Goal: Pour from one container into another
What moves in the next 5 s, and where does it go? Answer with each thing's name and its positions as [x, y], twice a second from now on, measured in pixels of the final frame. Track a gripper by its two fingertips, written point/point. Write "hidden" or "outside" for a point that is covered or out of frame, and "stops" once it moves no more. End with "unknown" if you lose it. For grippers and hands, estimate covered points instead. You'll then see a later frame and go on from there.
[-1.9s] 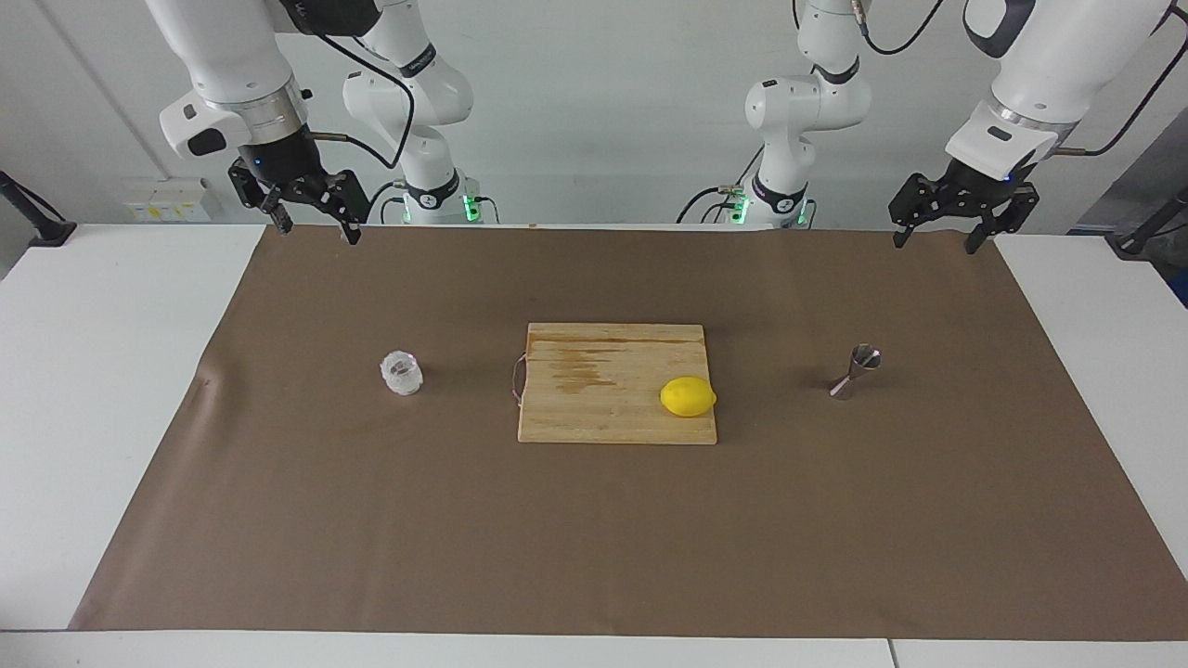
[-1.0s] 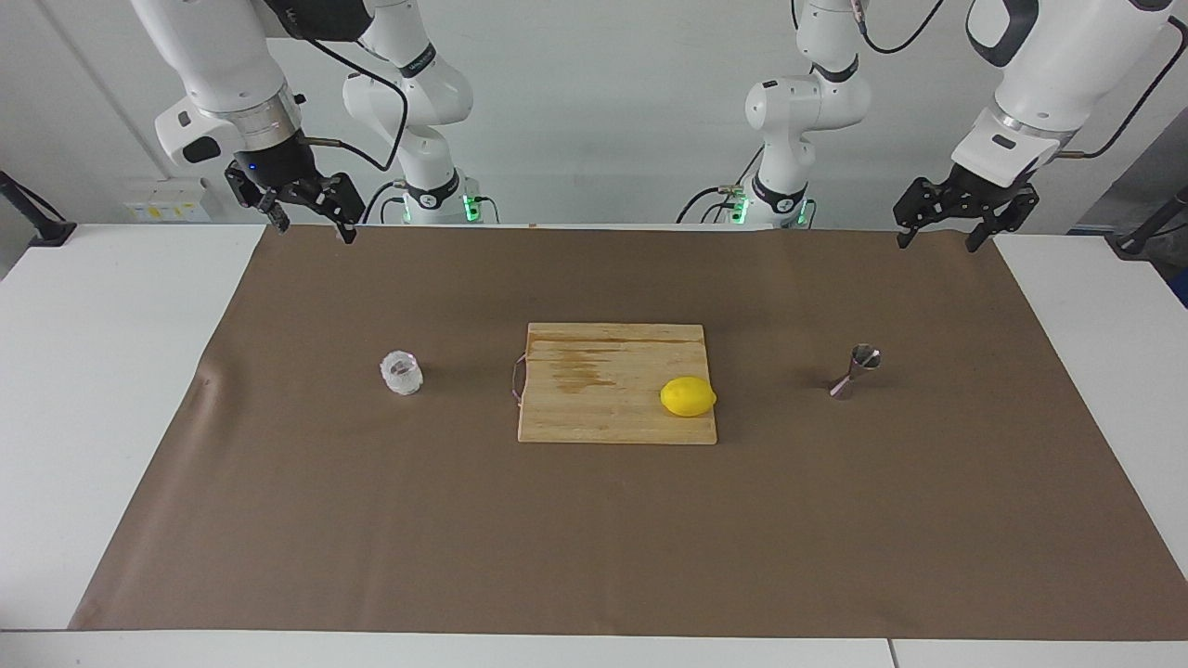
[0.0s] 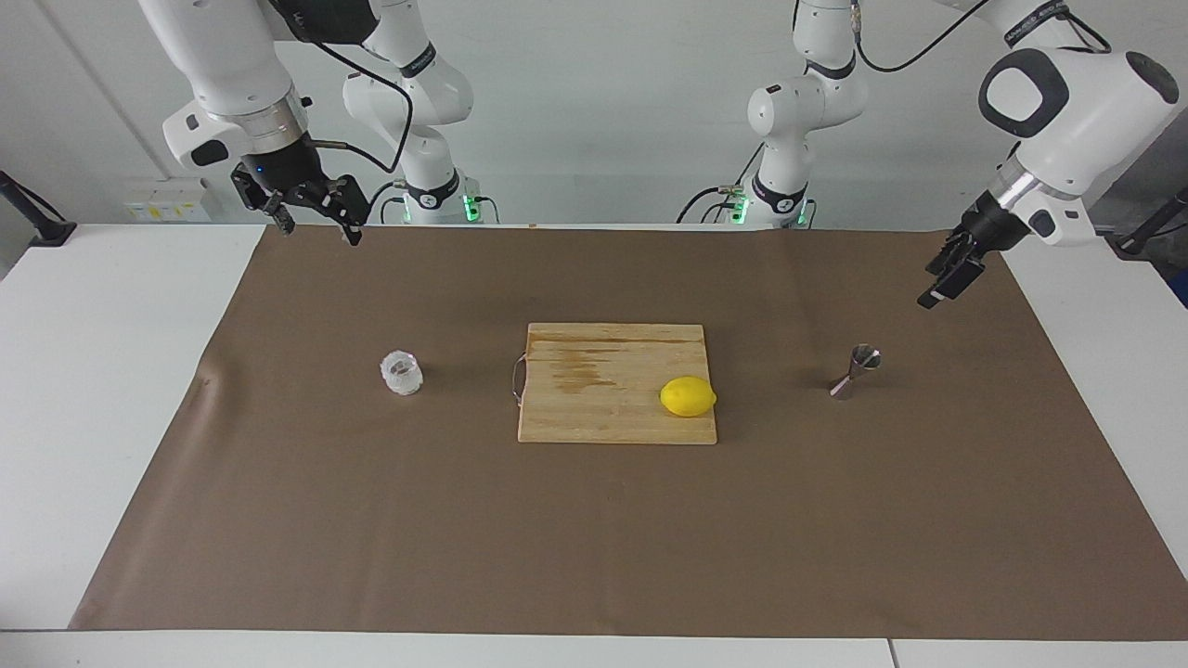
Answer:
right gripper: [923, 306]/[934, 275] [911, 351]/[908, 312] [902, 372]/[895, 331] [883, 381]/[865, 351] [869, 386]/[855, 354] [864, 389]/[853, 353] [863, 390]/[852, 353] [863, 390]/[852, 353] [861, 388]/[851, 356] stops

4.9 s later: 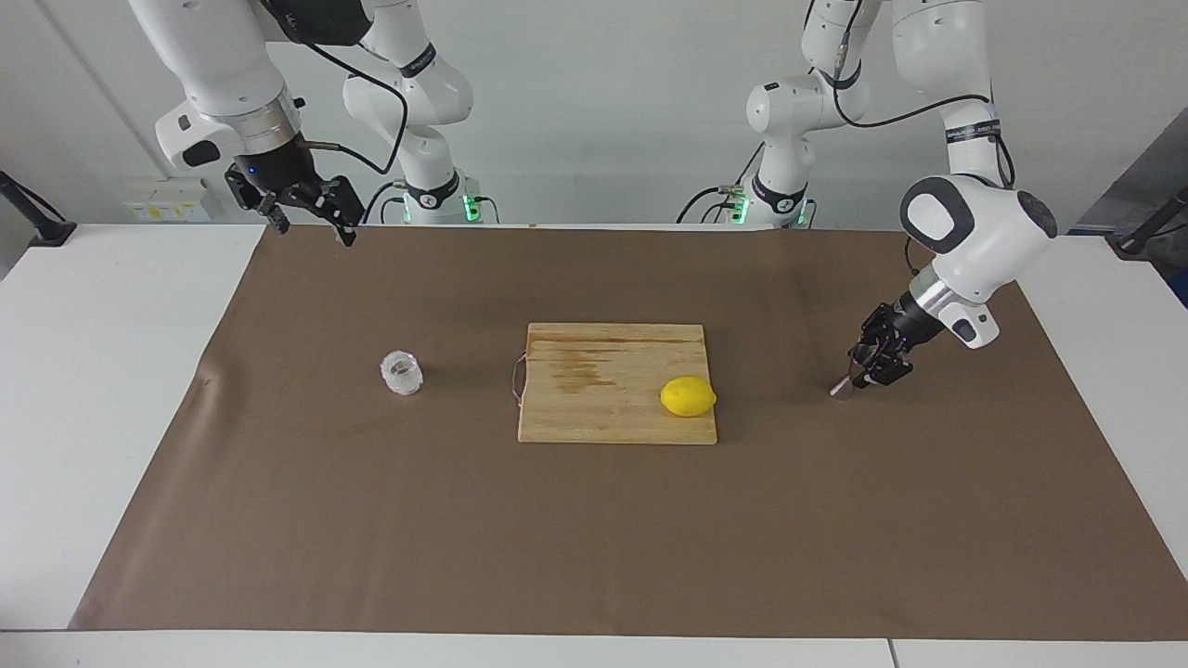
metal jigger: [854, 371] [854, 375] [862, 368] [866, 362] [802, 342] [710, 329] [640, 337] [586, 346] stops
right gripper: [858, 384]/[850, 362] [856, 380]/[852, 367] [863, 373]/[860, 360] [868, 366]/[864, 354] [805, 346]/[798, 335] [713, 332]/[704, 321] [645, 342]/[635, 330] [594, 354]/[582, 340] [586, 358]/[575, 342] stops

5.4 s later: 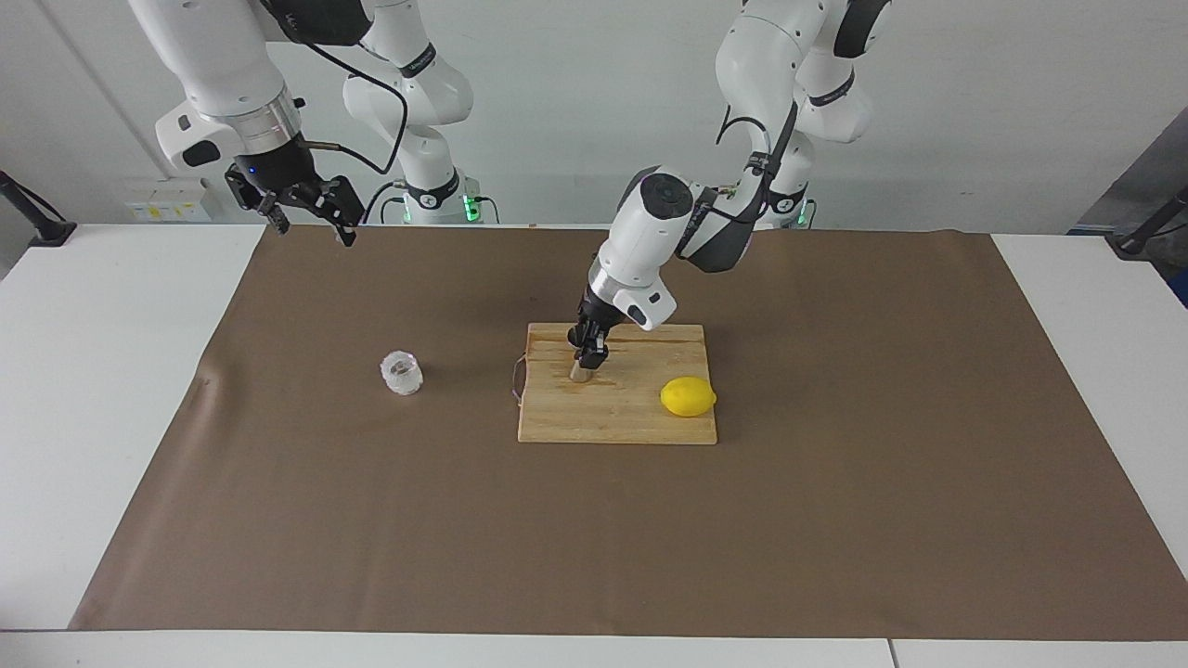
left gripper: [282, 234]/[349, 245] [282, 234]/[349, 245] [282, 234]/[349, 245] [282, 234]/[349, 245] [281, 234]/[348, 245] [284, 245]/[352, 250] [299, 282]/[368, 269] [329, 331]/[385, 300] [359, 370]/[393, 325] [373, 381]/[396, 333] [381, 388]/[401, 342]
right gripper: [587, 366]/[575, 347] [586, 366]/[575, 347] [584, 368]/[572, 345] [596, 367]/[586, 333] [634, 359]/[634, 321] [702, 357]/[710, 323] [789, 349]/[806, 319] [848, 324]/[885, 306] [879, 297]/[944, 296] [889, 277]/[957, 277] [894, 268]/[963, 268]

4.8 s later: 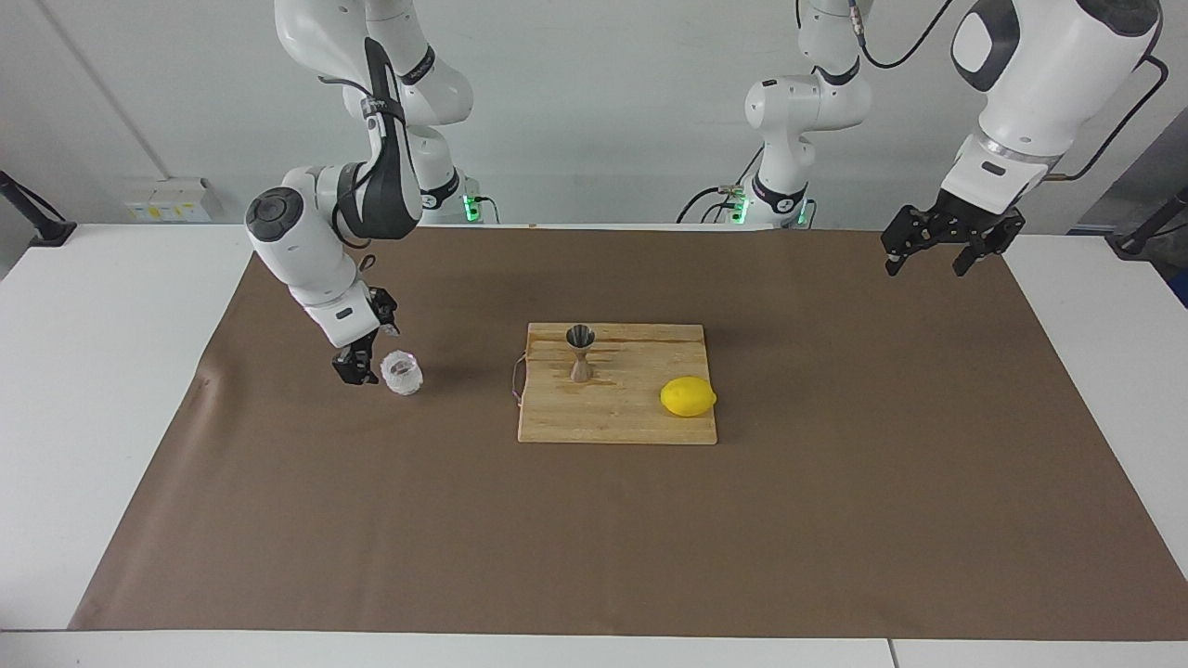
small clear glass: [401, 373] [401, 373] [403, 375] [410, 376] [432, 376] [464, 367] [492, 353] [529, 339] [545, 333] [551, 334] [540, 332]
left gripper: [375, 382]/[397, 334] [393, 399]/[408, 356] [399, 395]/[408, 362] [406, 395]/[415, 363] [427, 394]/[437, 363] [459, 386]/[467, 354] [487, 372]/[494, 340] [522, 359]/[528, 326] [541, 353]/[545, 320] [553, 353]/[549, 319] [544, 353]/[538, 319]
right gripper: [891, 275]/[960, 275] [900, 254]/[969, 254] stops

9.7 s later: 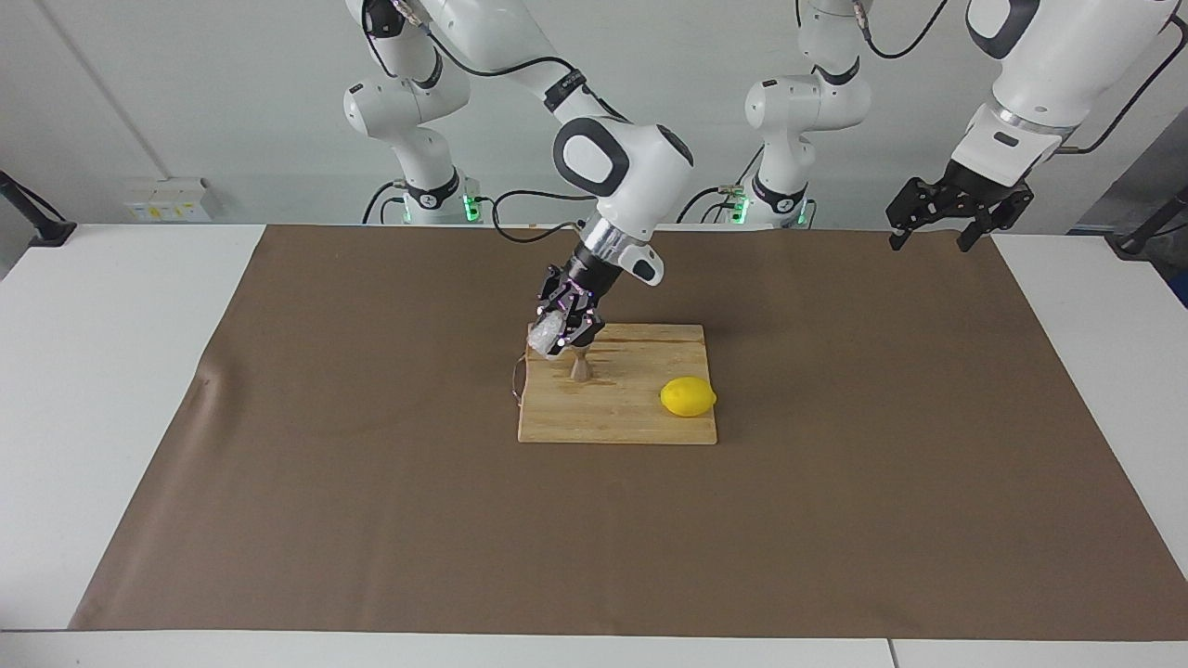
small clear glass: [548, 334] [546, 334] [555, 329] [550, 328] [547, 328] [547, 328] [548, 328] [547, 325] [544, 322] [531, 322] [494, 331]
left gripper: [555, 353]/[540, 317] [553, 354]/[537, 319] [562, 347]/[546, 314] [559, 347]/[541, 314] [556, 346]/[537, 313] [555, 345]/[537, 312] [557, 345]/[538, 312] [555, 342]/[538, 310] [551, 340]/[537, 308] [538, 340]/[526, 307] [499, 349]/[491, 315]

